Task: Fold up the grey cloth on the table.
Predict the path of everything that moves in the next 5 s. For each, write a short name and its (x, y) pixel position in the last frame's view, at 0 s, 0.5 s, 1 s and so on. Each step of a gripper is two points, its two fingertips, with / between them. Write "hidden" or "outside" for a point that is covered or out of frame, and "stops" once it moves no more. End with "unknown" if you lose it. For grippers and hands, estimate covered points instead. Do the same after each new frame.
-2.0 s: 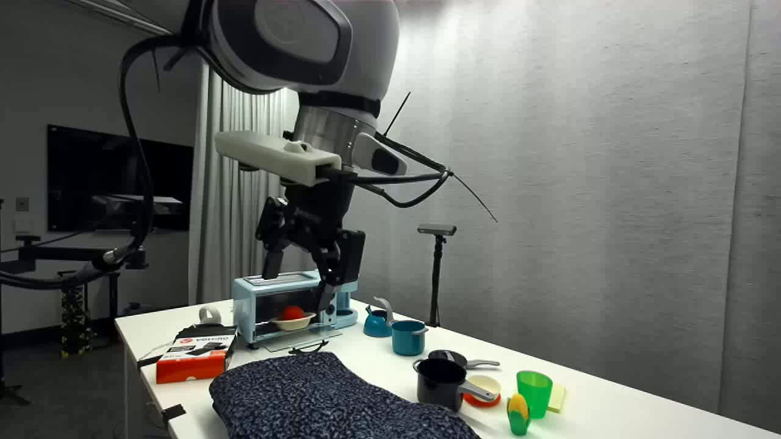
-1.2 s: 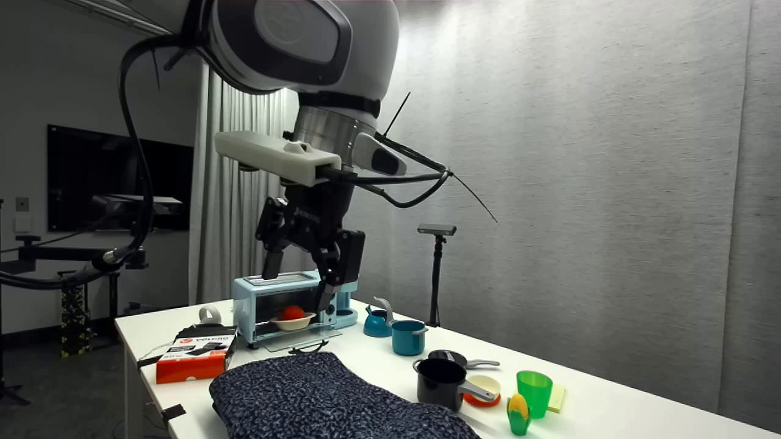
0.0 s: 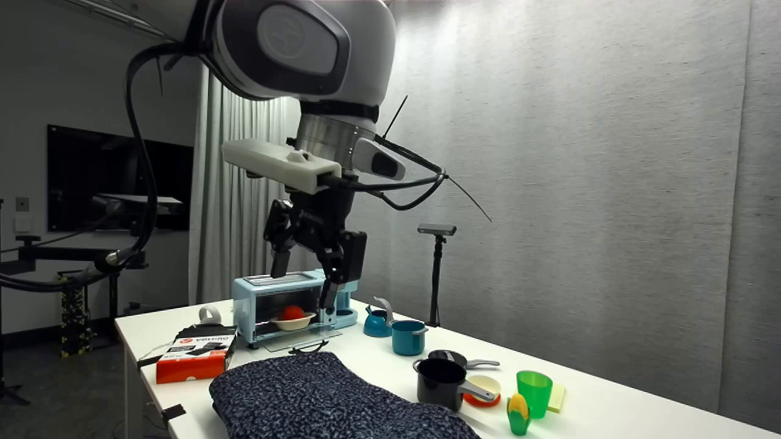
gripper: (325, 306)/(281, 279) (321, 322)/(281, 301) (319, 335)/(282, 321) (322, 335)/(285, 321) (324, 336)/(288, 322) (327, 336)/(294, 323) (317, 334)/(283, 329) (309, 338)/(277, 332) (318, 345)/(287, 338) (302, 360)/(276, 352) (299, 371)/(273, 368)

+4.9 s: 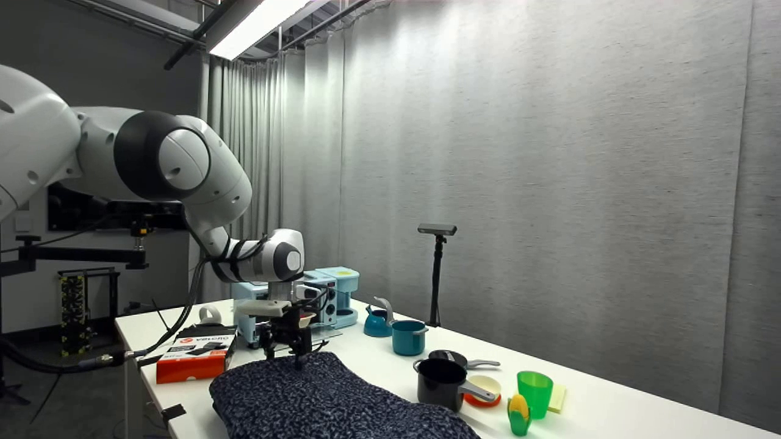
dark grey knitted cloth: (332, 405) (332, 405) (332, 405) (333, 402) (334, 398) (342, 396) (350, 394) (357, 393) (352, 406) (349, 415) (349, 415)
gripper: (299, 369)/(273, 365) (299, 373)/(274, 371) (295, 375)/(285, 374) (298, 365)/(296, 364) (307, 356)/(305, 356) (339, 359)/(336, 359) (373, 375)/(370, 374) (388, 383)/(385, 381) (371, 413)/(358, 403) (337, 368)/(302, 355) (332, 352)/(292, 345)

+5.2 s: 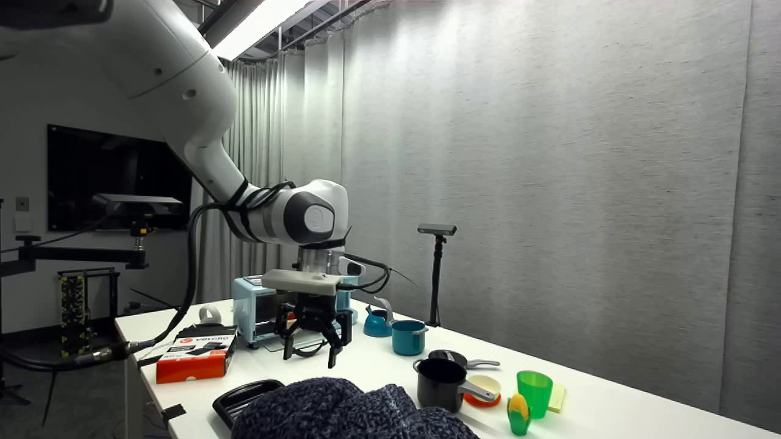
dark grey knitted cloth: (349, 415) (349, 415) (349, 415) (349, 416) (350, 417) (351, 415) (357, 415) (365, 417) (373, 416) stops
gripper: (331, 366)/(290, 358) (332, 377)/(289, 370) (352, 382)/(311, 377) (351, 405)/(315, 396) (341, 410)/(325, 405) (346, 397)/(346, 396) (361, 397)/(361, 396) (387, 425)/(387, 424) outside/(408, 438) (374, 377)/(360, 362) (363, 354)/(333, 342)

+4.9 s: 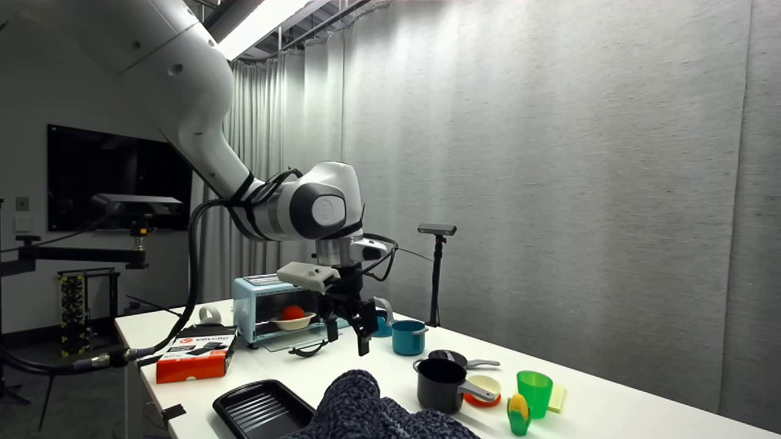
dark grey knitted cloth: (375, 416) (375, 416) (375, 416) (375, 418) (376, 419) (379, 414) (391, 410) (391, 418) (391, 421) (395, 419) (398, 418)
gripper: (364, 353)/(335, 341) (347, 362)/(309, 350) (369, 366)/(324, 366) (369, 393)/(330, 392) (367, 407)/(350, 404) (402, 386)/(400, 386) (443, 379)/(441, 379) (449, 406)/(448, 404) (442, 431)/(429, 416) (437, 370)/(406, 356) unknown

